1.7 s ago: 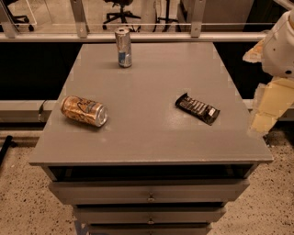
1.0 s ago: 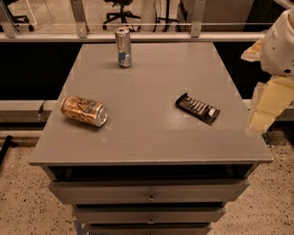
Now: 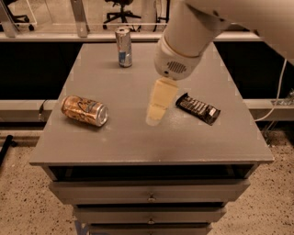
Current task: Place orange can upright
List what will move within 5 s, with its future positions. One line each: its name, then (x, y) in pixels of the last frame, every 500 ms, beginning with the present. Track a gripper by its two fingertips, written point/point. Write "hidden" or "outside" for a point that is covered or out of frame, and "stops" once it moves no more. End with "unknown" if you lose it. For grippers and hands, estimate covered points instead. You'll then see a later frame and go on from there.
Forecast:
orange can: (85, 111) (85, 111) (85, 111) (85, 111) (85, 111) (85, 111) (83, 108) (83, 101) (87, 91) (95, 82) (111, 75)
robot gripper: (152, 123)/(158, 58) (116, 123)/(124, 58) (90, 125)/(100, 60) (75, 130)/(86, 65) (68, 134)/(80, 70) (72, 133)/(83, 79) (73, 124)/(83, 88) (74, 114)/(82, 87) (76, 102)/(85, 78) (83, 91)/(92, 69) (99, 83)/(106, 61)

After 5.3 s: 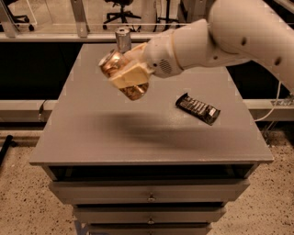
orange can: (124, 75) (132, 74) (146, 71) (164, 67) (182, 64) (200, 62) (205, 63) (207, 69) (209, 74) (212, 78) (216, 80)
robot gripper: (112, 82)/(120, 59) (120, 81)/(128, 58) (135, 78)/(143, 53) (153, 75)/(162, 49) (172, 71)/(182, 48) (191, 67)/(202, 46) (196, 68)/(209, 49) (198, 73)/(212, 55) (200, 77)/(214, 60) (203, 80)/(216, 64) (209, 94)/(227, 61)

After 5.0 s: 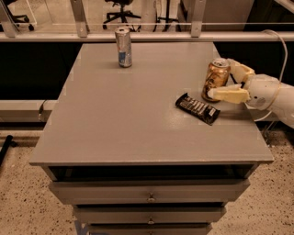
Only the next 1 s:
robot gripper: (209, 94)/(227, 61) (224, 105)/(244, 60) (247, 110)/(270, 56)

